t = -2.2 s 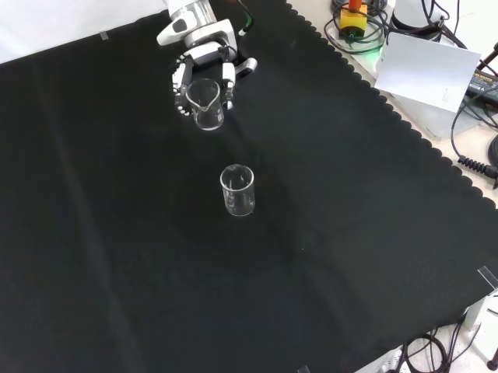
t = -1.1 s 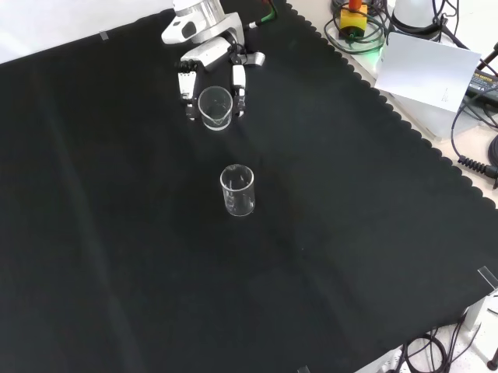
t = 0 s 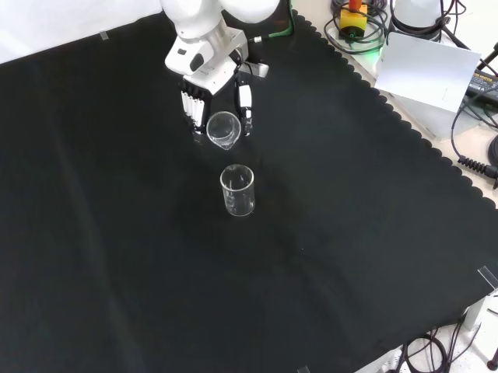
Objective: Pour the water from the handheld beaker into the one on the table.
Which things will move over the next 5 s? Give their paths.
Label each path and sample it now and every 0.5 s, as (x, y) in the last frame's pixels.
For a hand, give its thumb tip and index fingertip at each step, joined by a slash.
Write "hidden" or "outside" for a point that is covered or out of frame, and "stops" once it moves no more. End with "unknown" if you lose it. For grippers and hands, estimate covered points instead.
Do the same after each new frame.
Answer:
clear glass beaker: (223, 129) (226, 135) (228, 138) (230, 140) (234, 141) (237, 142) stops
white five-fingered robot hand: (248, 131)/(200, 136) (251, 137)/(203, 142) (253, 139)/(205, 145) (254, 141)/(208, 148) (259, 141)/(212, 149) (261, 140)/(215, 152) (261, 141)/(215, 153) (261, 142)/(215, 154) stops

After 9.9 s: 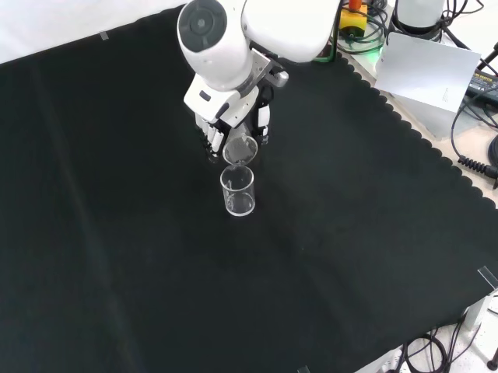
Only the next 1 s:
clear glass beaker: (239, 142) (233, 140) (223, 134)
white five-fingered robot hand: (264, 141)/(216, 153) (258, 141)/(209, 148) (250, 136)/(200, 139)

